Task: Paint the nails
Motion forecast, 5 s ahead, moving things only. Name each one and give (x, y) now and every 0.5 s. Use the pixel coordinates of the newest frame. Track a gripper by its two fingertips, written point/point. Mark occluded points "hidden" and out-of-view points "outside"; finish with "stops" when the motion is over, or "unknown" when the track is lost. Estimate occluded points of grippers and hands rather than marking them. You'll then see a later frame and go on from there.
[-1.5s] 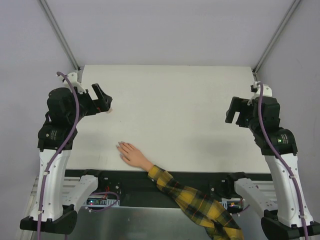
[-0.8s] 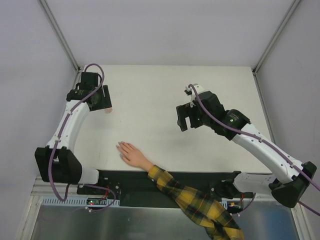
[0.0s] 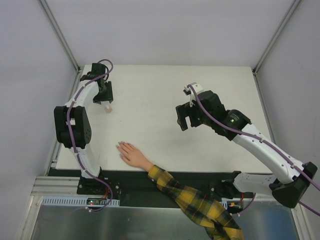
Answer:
pink nail polish bottle: (109, 109) (109, 109) (109, 109) (109, 110) (117, 112) (145, 129) (152, 134) (151, 133) (155, 130) (159, 127) (159, 123)
white nail polish brush cap: (107, 105) (107, 105) (107, 105) (107, 106) (116, 108) (140, 126) (146, 131) (147, 129) (153, 126) (157, 123) (157, 118)
robot's left gripper: (101, 103)/(110, 102) (103, 105)/(110, 104) (104, 105)/(110, 105) (105, 107)/(110, 107) (116, 110)/(118, 110) (144, 127)/(146, 127) (149, 132)/(150, 132) (149, 131)/(151, 131) (146, 115)/(152, 124) (157, 112)/(157, 119) (160, 115)/(160, 120)
robot's right gripper: (179, 121)/(195, 113) (178, 122)/(194, 113) (177, 122)/(193, 114) (177, 122)/(193, 114) (174, 126)/(188, 115) (161, 138)/(167, 123) (151, 140)/(154, 126) (150, 137)/(150, 135) (154, 133)/(155, 130) (156, 133)/(156, 129) (156, 130)/(156, 127)

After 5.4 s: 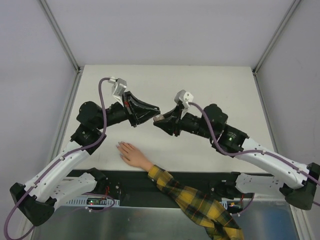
pink nail polish bottle: (159, 119) hidden (164, 119) (164, 120) (163, 116) (164, 116) (167, 120) (167, 121) (164, 118) stops
white nail polish brush cap: (157, 111) hidden (159, 113) (159, 113) (159, 108) (158, 109) (162, 115) (164, 116) (160, 111) (160, 109) (162, 111)
robot's left gripper: (160, 109)/(160, 110) (154, 98)/(163, 102) (152, 104)/(160, 116) (163, 108)/(165, 115) (162, 104)/(163, 106) (153, 97)/(166, 104) (153, 103)/(161, 117) (162, 109)/(164, 120) (165, 113)/(165, 115) (162, 104)/(165, 110) (162, 105)/(165, 115)
robot's right gripper: (154, 122)/(156, 119) (156, 110)/(158, 107) (160, 120)/(161, 116) (160, 127)/(159, 123) (155, 118)/(157, 114) (157, 109)/(160, 106) (164, 123)/(165, 120) (164, 129)/(163, 126) (158, 123)/(159, 120) (160, 114)/(163, 110) (160, 125)/(161, 121)

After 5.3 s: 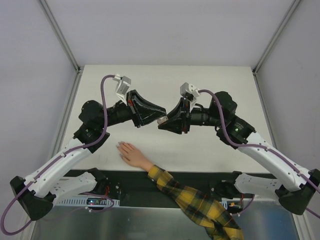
pink nail polish bottle: (162, 120) (164, 112) (167, 111) (166, 119) hidden (169, 115) (167, 118) (163, 115) (165, 113) (166, 116) (163, 118)
white nail polish brush cap: (162, 113) (162, 106) (163, 106) (162, 110) (159, 100) (163, 107) (163, 111) (160, 107) (161, 107) (163, 112) (161, 112)
robot's left gripper: (166, 110)/(166, 112) (162, 98)/(163, 99) (152, 99)/(161, 110) (166, 108)/(168, 112) (163, 101)/(164, 102) (157, 100)/(165, 111) (161, 104)/(165, 117) (166, 109)/(166, 110) (160, 102)/(165, 107) (154, 101)/(161, 111) (159, 104)/(162, 111)
robot's right gripper: (159, 125)/(159, 121) (159, 109)/(162, 105) (163, 114)/(165, 110) (162, 124)/(162, 120) (160, 108)/(164, 104) (162, 116)/(164, 112) (163, 125)/(163, 122) (157, 121)/(158, 117) (161, 111)/(164, 108) (162, 121)/(163, 117) (159, 126)/(159, 122)

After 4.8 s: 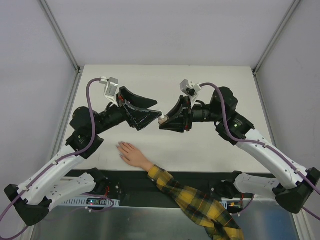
pink nail polish bottle: (163, 120) (163, 117) hidden (166, 119) (165, 119) hidden (170, 115) (166, 115) (166, 114) (169, 112) (165, 119)
white nail polish brush cap: (162, 117) (160, 107) (158, 102) (163, 115) (163, 111) (159, 103) (165, 108) (162, 107) (162, 106) (165, 106) (163, 115)
robot's left gripper: (157, 101)/(161, 111) (162, 106)/(163, 107) (160, 101)/(161, 102) (159, 101)/(164, 109) (167, 110)/(167, 111) (161, 101)/(162, 102) (159, 101)/(164, 111) (168, 109)/(169, 111) (163, 101)/(164, 102) (158, 99)/(165, 107) (162, 104)/(165, 110)
robot's right gripper: (159, 126)/(159, 123) (155, 120)/(156, 117) (161, 110)/(164, 107) (162, 126)/(163, 122) (161, 126)/(161, 122) (160, 111)/(163, 108) (165, 118)/(166, 114) (163, 125)/(163, 122) (162, 111)/(165, 107) (164, 115)/(167, 111) (161, 124)/(161, 121)

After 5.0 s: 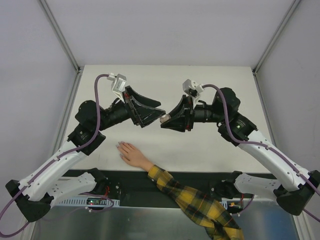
pink nail polish bottle: (165, 119) hidden (169, 108) (164, 115) (164, 115) (168, 113) (166, 117) (166, 119) stops
white nail polish brush cap: (163, 115) (161, 104) (164, 102) (160, 107) (160, 107) (163, 107) (163, 113) stops
robot's left gripper: (161, 103)/(165, 110) (162, 102)/(162, 103) (161, 102)/(167, 108) (160, 102)/(166, 111) (164, 107)/(164, 107) (162, 103)/(167, 109) (159, 102)/(164, 107) (161, 105)/(165, 110) (163, 111)/(166, 114) stops
robot's right gripper: (161, 124)/(161, 121) (159, 111)/(163, 108) (164, 111)/(166, 107) (160, 120)/(161, 116) (159, 120)/(160, 116) (163, 116)/(166, 112) (162, 122)/(163, 118) (162, 124)/(164, 120) stops

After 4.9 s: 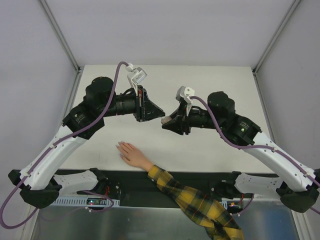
pink nail polish bottle: (166, 121) (166, 121) (166, 121) (166, 121) (166, 121) (166, 121) (166, 121) (166, 121) (165, 121) (165, 122) (166, 130)
white nail polish brush cap: (162, 115) (162, 113) (161, 112) (161, 111) (160, 110) (159, 110) (159, 109) (158, 109) (158, 108) (156, 108) (138, 106)
robot's left gripper: (164, 111)/(165, 112) (163, 109)/(164, 110) (163, 109)/(164, 110) (162, 108)/(163, 109) (161, 107)/(163, 108) (161, 106)/(163, 108) (161, 106)/(162, 108) (160, 106)/(161, 107) (159, 105)/(161, 107) (158, 104)/(160, 106) (138, 102)/(140, 103)
robot's right gripper: (162, 125)/(164, 122) (162, 126)/(163, 122) (162, 126)/(163, 122) (162, 126)/(163, 122) (162, 126)/(163, 122) (162, 127)/(163, 123) (162, 127)/(163, 123) (162, 127)/(163, 123) (162, 127)/(163, 123) (161, 127)/(162, 124) (163, 133)/(165, 129)

